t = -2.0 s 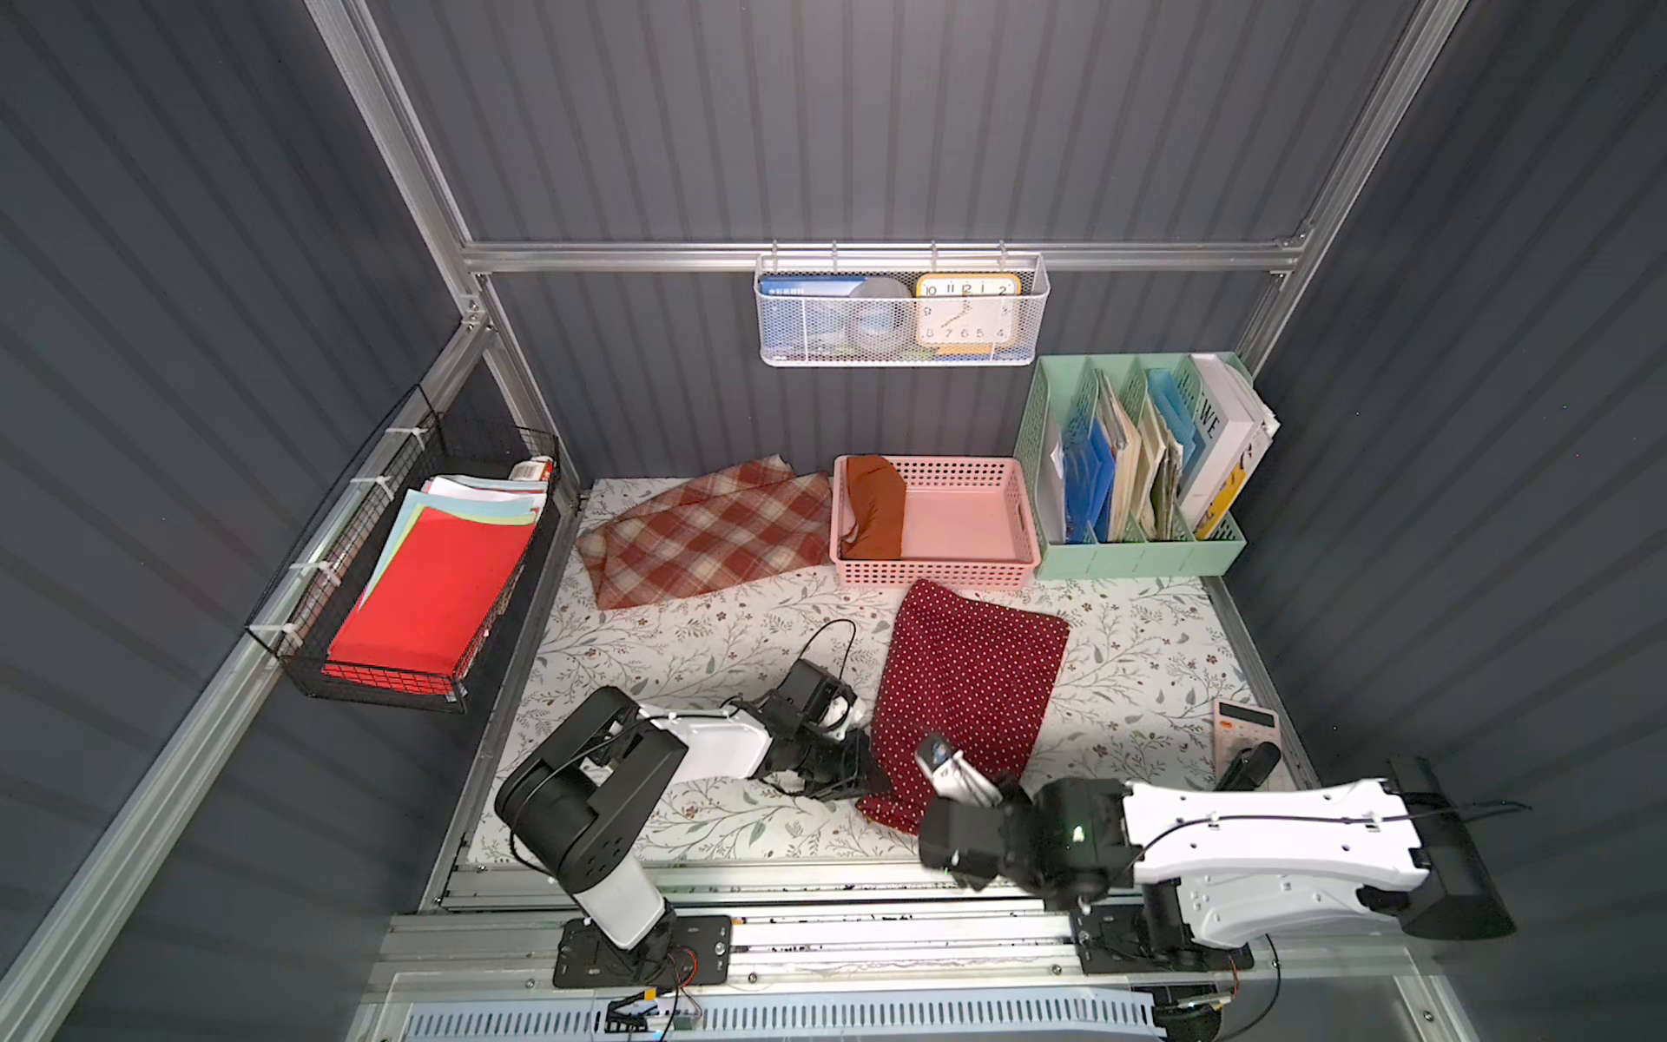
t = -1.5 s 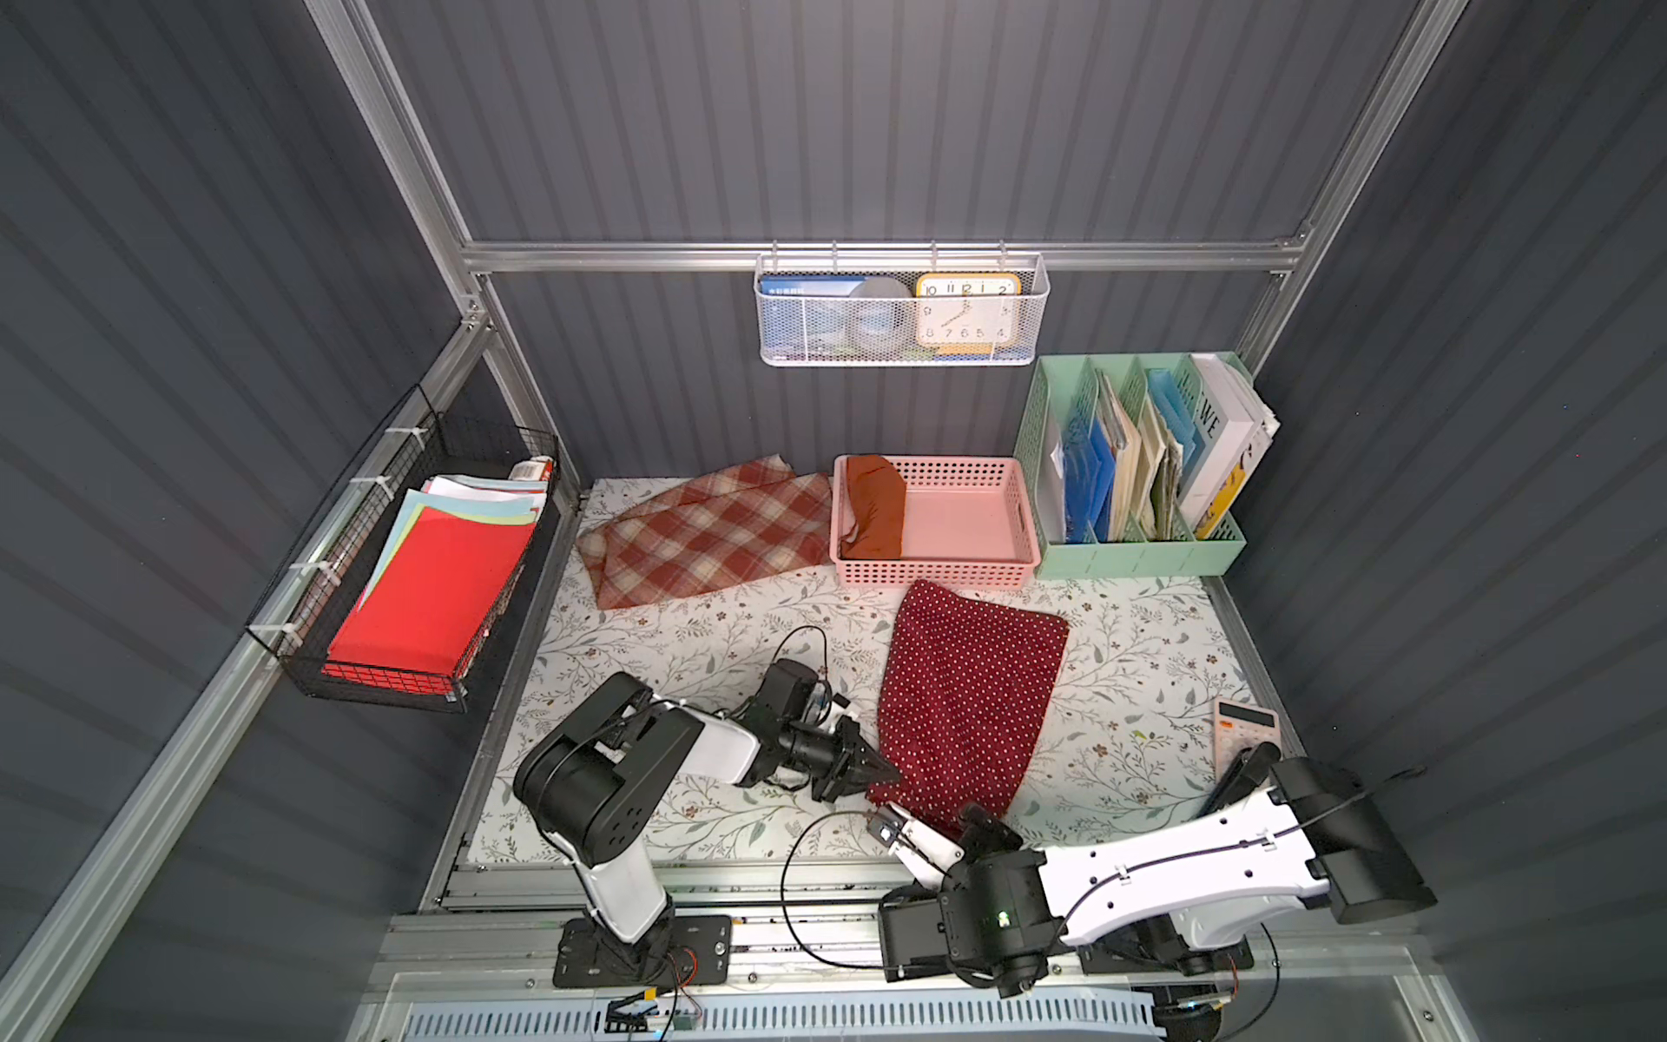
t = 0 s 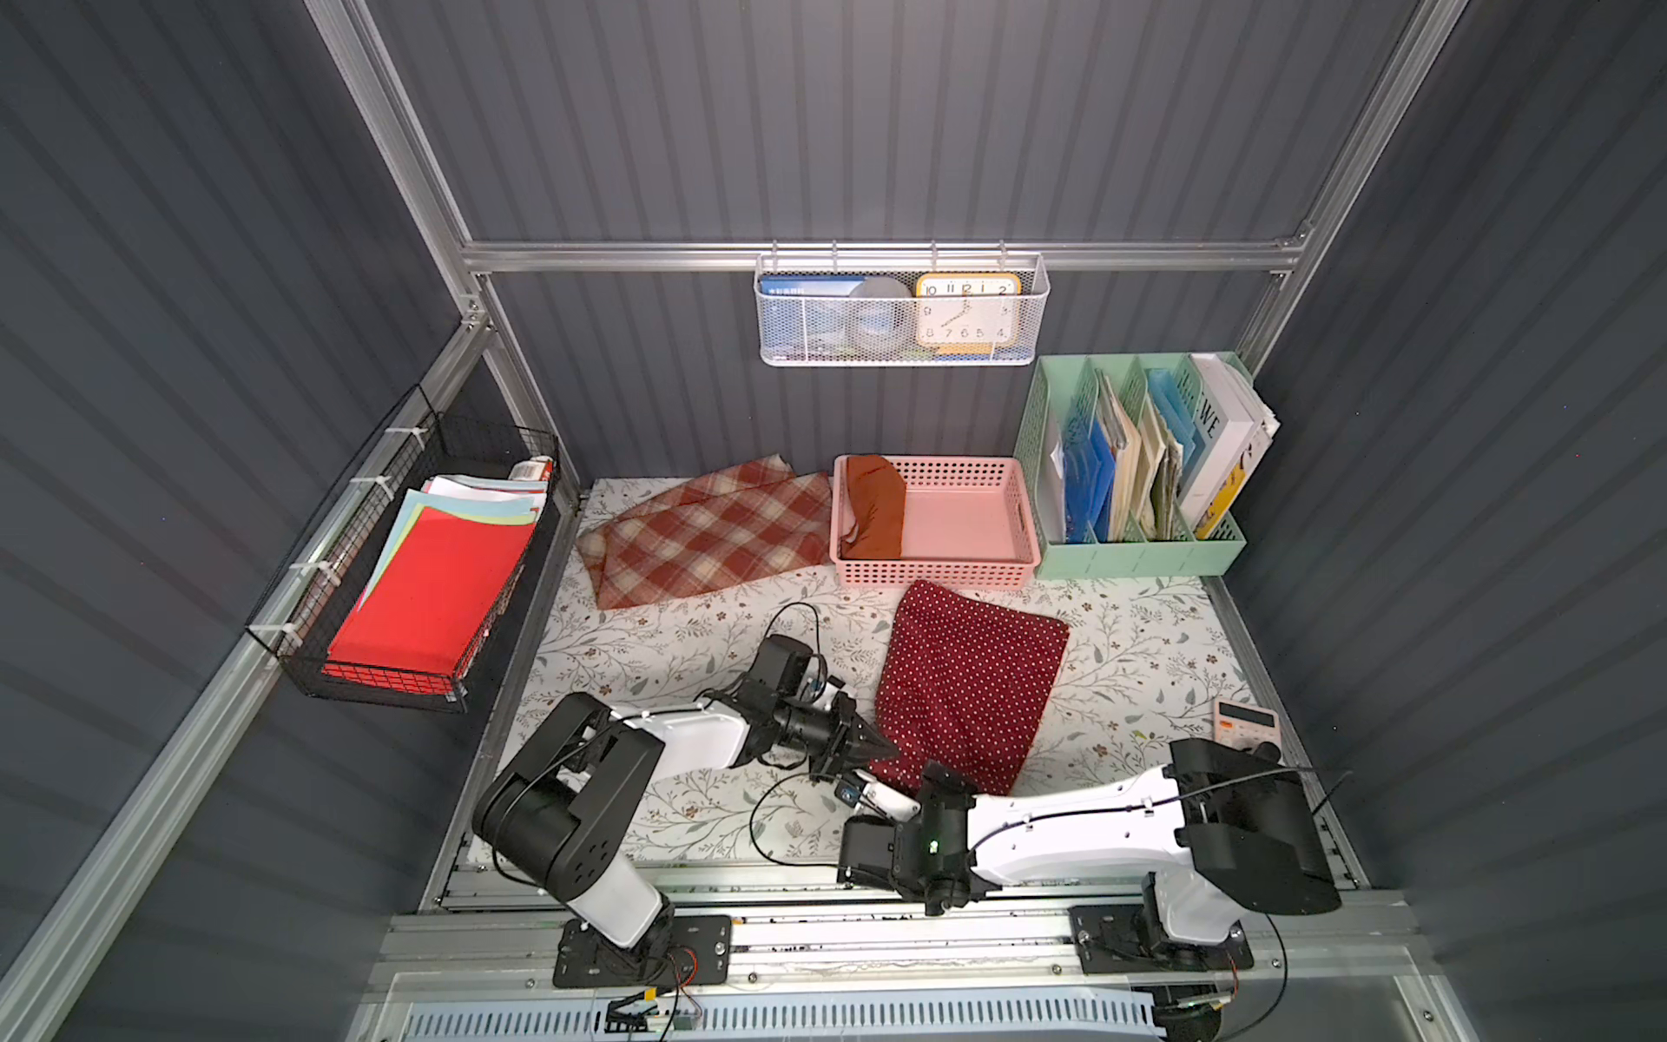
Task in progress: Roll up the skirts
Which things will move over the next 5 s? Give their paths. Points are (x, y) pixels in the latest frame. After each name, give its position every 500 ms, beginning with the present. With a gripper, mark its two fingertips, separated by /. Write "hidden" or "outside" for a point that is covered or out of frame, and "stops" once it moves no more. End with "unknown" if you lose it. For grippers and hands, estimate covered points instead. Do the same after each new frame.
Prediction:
red polka-dot skirt: (964, 693) (961, 691) (959, 692) (953, 696) (943, 709) (940, 724) (939, 716) stops
robot's left gripper: (895, 758)/(895, 758) (886, 754)/(886, 754) (877, 755)/(877, 755) (864, 760)/(868, 752) (788, 748)/(813, 710) (769, 728)/(797, 697) (776, 731)/(802, 703) (788, 736)/(811, 713) (803, 772)/(816, 764) (829, 770)/(866, 760) (835, 740)/(871, 726)
robot's right gripper: (905, 835)/(934, 771) (909, 804)/(936, 758) (903, 802)/(924, 768) (906, 796)/(909, 791) (902, 825)/(904, 819) (890, 825)/(892, 820) (886, 793)/(890, 789) (903, 785)/(921, 767) (910, 765)/(930, 747) stops

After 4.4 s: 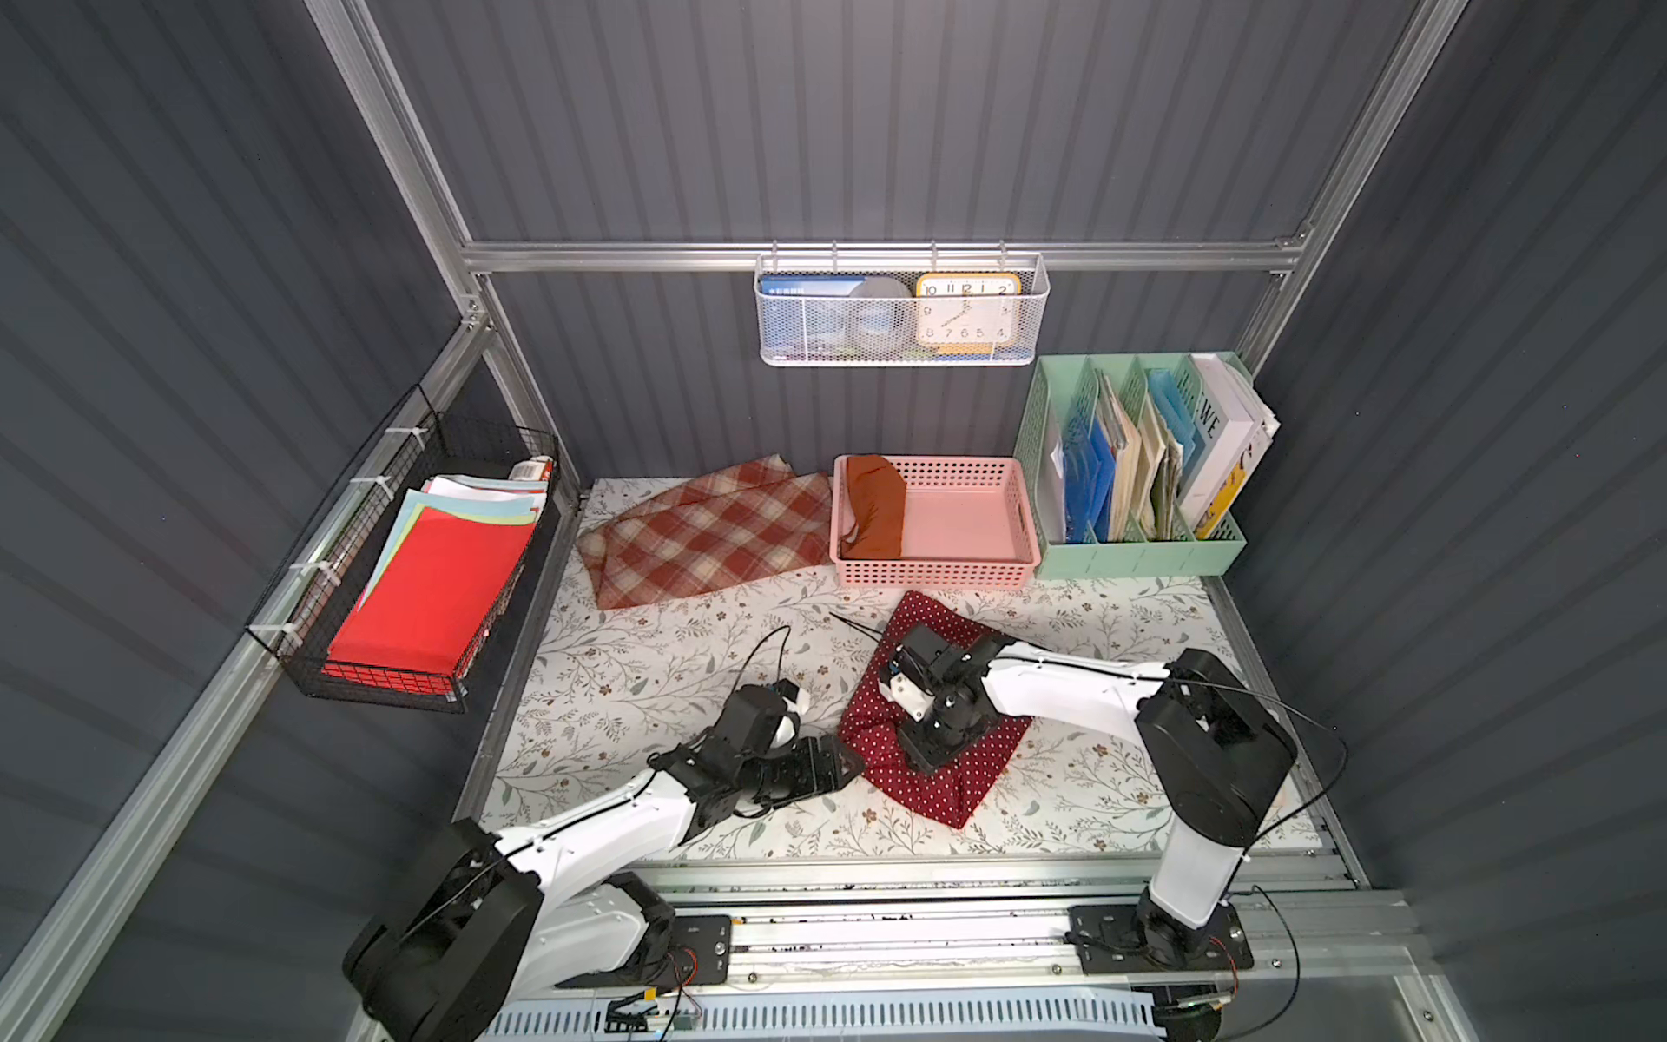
robot's left gripper: (824, 776)/(861, 765) (835, 745)/(872, 733) (854, 741)/(884, 730) (859, 743)/(859, 743) (864, 738)/(864, 738) (860, 763)/(860, 763) (853, 771)/(853, 771) (853, 773)/(853, 773) (849, 769)/(849, 769) (849, 766)/(849, 766) (795, 767)/(833, 735)
robot's right gripper: (910, 765)/(930, 748) (909, 765)/(930, 748) (910, 762)/(931, 748) (919, 762)/(942, 747) (939, 746)/(966, 730) (906, 848)/(936, 797) (904, 869)/(921, 813) (902, 840)/(915, 788) (899, 815)/(908, 772) (907, 798)/(911, 779) (908, 810)/(910, 803)

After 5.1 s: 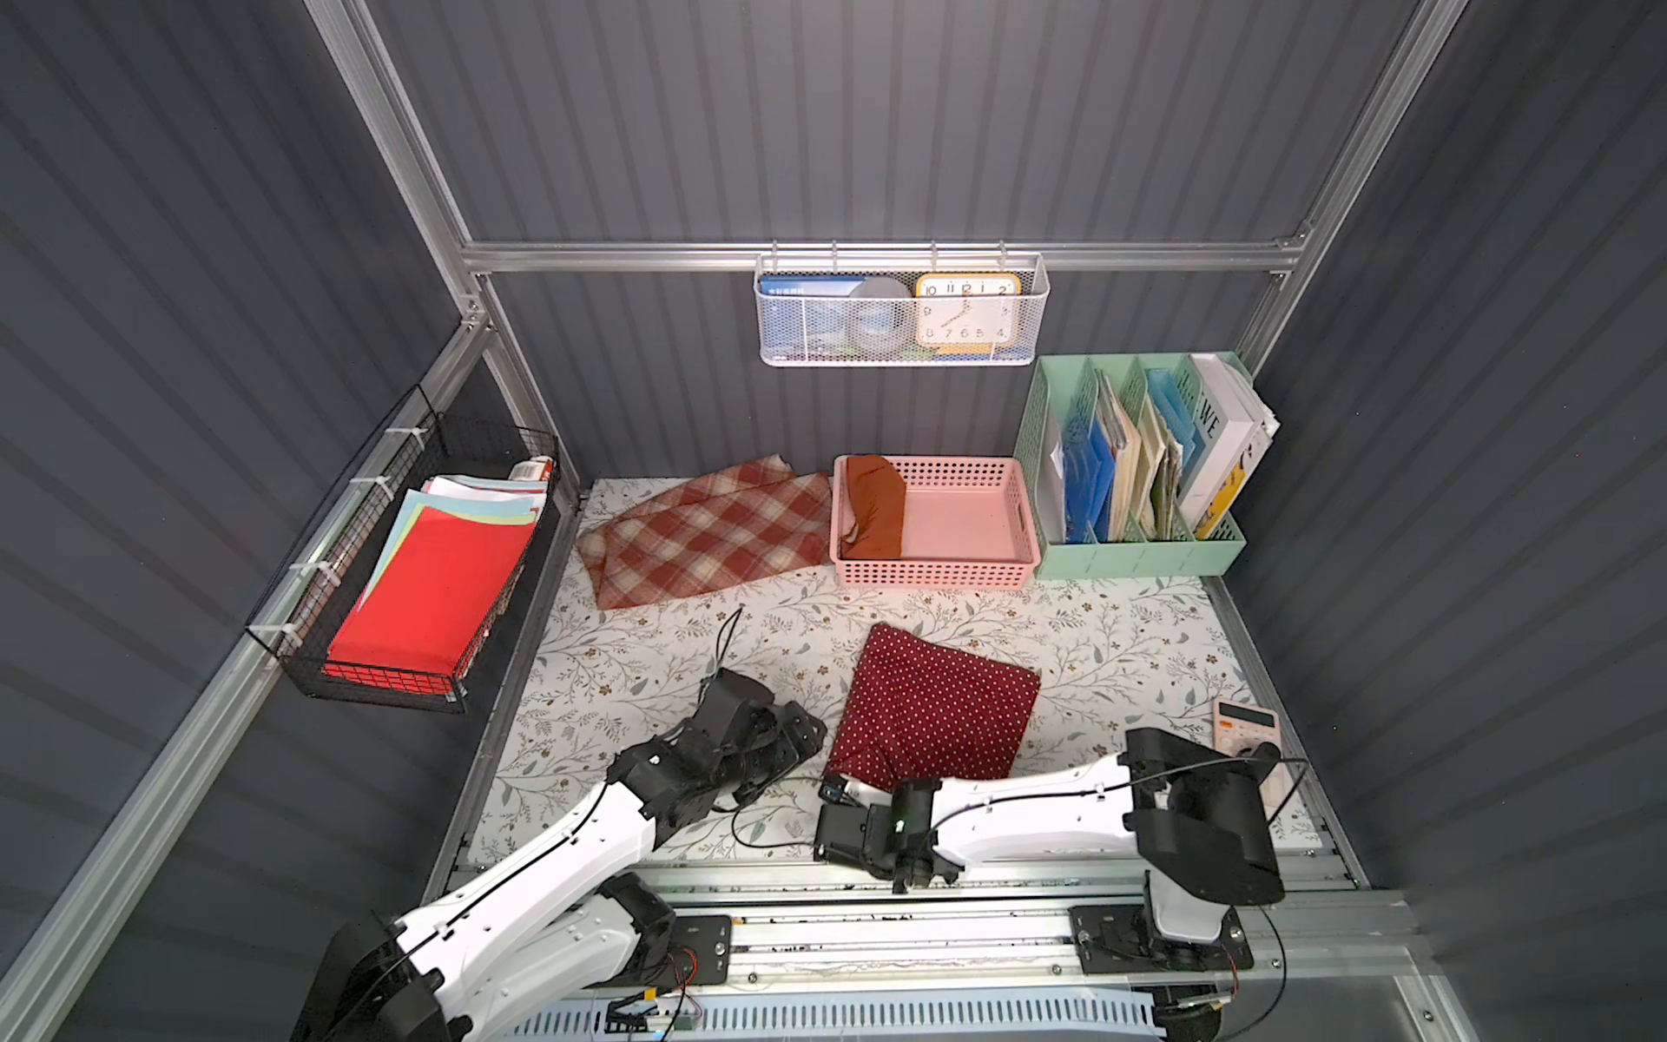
robot's left gripper: (784, 759)/(824, 727) (778, 756)/(820, 725) (797, 758)/(837, 731) (807, 752)/(845, 727) (826, 764)/(866, 741) (841, 769)/(883, 747) (851, 760)/(899, 737) (857, 756)/(903, 734) (853, 747)/(901, 725) (847, 739)/(897, 716) (857, 718)/(894, 699)
robot's right gripper: (908, 814)/(911, 808) (905, 815)/(912, 808) (903, 803)/(921, 790) (917, 774)/(937, 759) (921, 760)/(943, 745) (936, 745)/(960, 733) (924, 746)/(947, 736) stops

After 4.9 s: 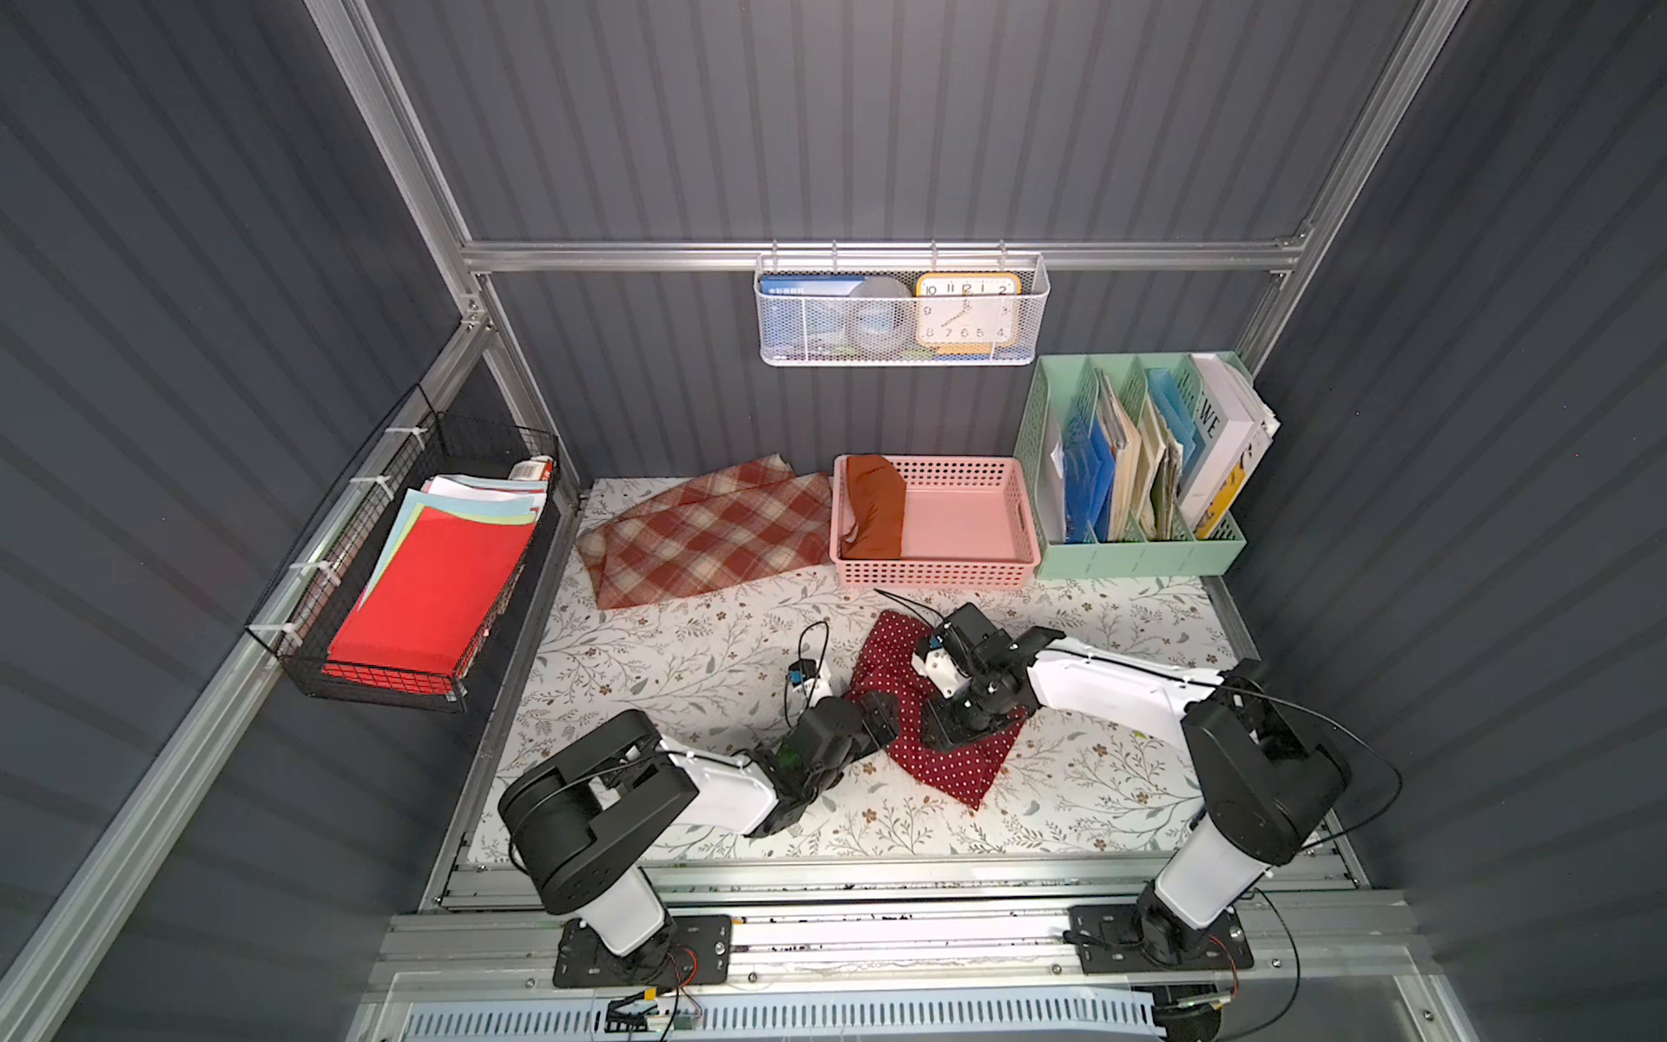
red polka-dot skirt: (935, 706) (933, 703) (931, 709) (929, 714) (928, 721) (930, 732) stops
robot's left gripper: (855, 720)/(895, 700) (869, 709)/(878, 705) (872, 710)/(872, 710) (865, 718)/(883, 710) (843, 723)/(880, 706) (842, 722)/(882, 704) (865, 713)/(895, 700) (880, 727)/(881, 727) (864, 752)/(864, 752) (866, 732)/(867, 732) (869, 732)/(869, 731)
robot's right gripper: (922, 743)/(944, 733) (925, 748)/(948, 738) (937, 746)/(957, 739) (925, 773)/(940, 766) (901, 776)/(904, 775) (922, 787)/(939, 788) (939, 785)/(959, 784) (950, 769)/(980, 759) (942, 846)/(975, 804) (924, 862)/(956, 807) (903, 842)/(920, 789)

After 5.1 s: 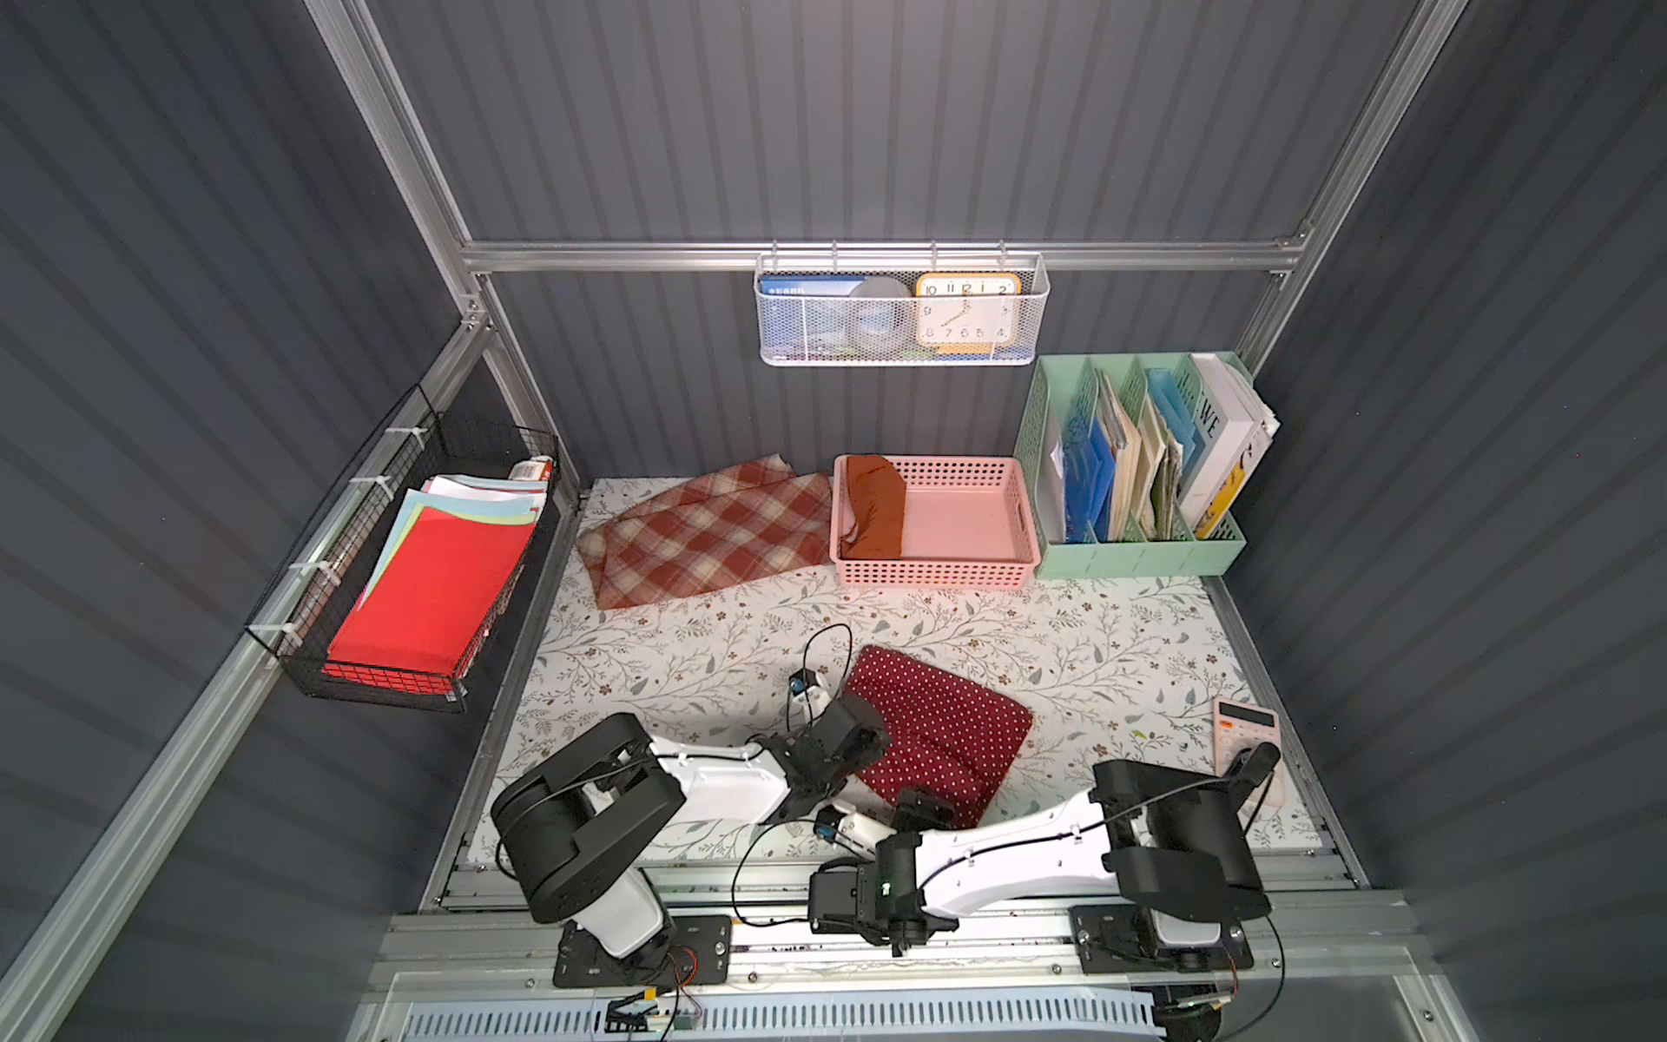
red polka-dot skirt: (925, 740) (916, 740) (907, 740) (897, 744) (887, 754) stops
robot's left gripper: (869, 732)/(869, 731) (868, 733)/(868, 732) (855, 730)/(856, 730) (799, 729)/(845, 694) (733, 744)/(784, 704) (712, 760)/(764, 719) (742, 763)/(785, 732) (772, 763)/(816, 729) (779, 738)/(815, 708) (800, 764)/(850, 745) (822, 741)/(839, 735)
robot's right gripper: (904, 842)/(919, 788) (901, 814)/(912, 766) (896, 794)/(900, 779) (857, 808)/(860, 801) (874, 811)/(878, 806) (859, 819)/(862, 817) (860, 804)/(863, 803) stops

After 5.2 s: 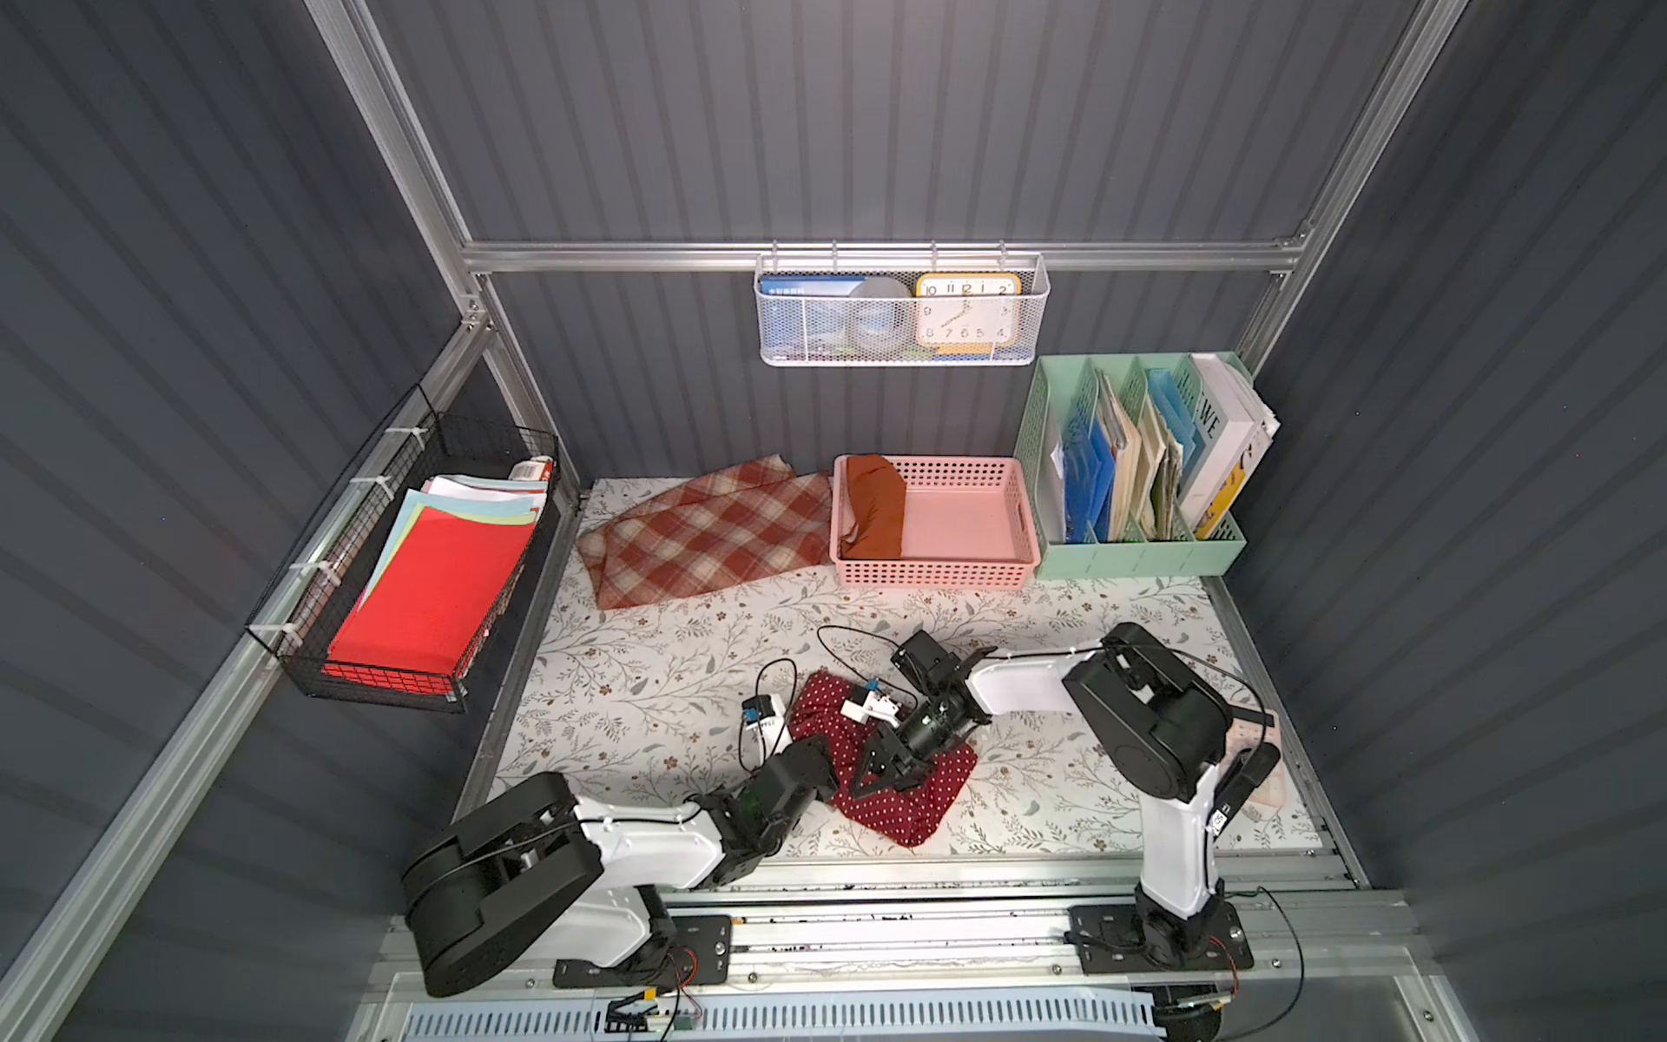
red polka-dot skirt: (880, 755) (868, 755) (867, 754) (873, 753) (873, 753) (872, 753) (858, 758) (834, 769) stops
robot's left gripper: (823, 739)/(825, 738) (803, 751)/(805, 750) (817, 747)/(819, 746) (819, 748)/(821, 746) (819, 748)/(821, 746) (821, 745)/(823, 744) (811, 743)/(812, 742) (749, 761)/(800, 721) (691, 759)/(744, 714) (698, 774)/(749, 732) (740, 767)/(785, 730)
robot's right gripper: (854, 795)/(863, 797) (895, 762)/(923, 746) (916, 836)/(946, 785) (878, 883)/(892, 818) (871, 847)/(877, 787) (873, 809)/(877, 760) (863, 793)/(865, 785) (823, 831)/(825, 823) stops

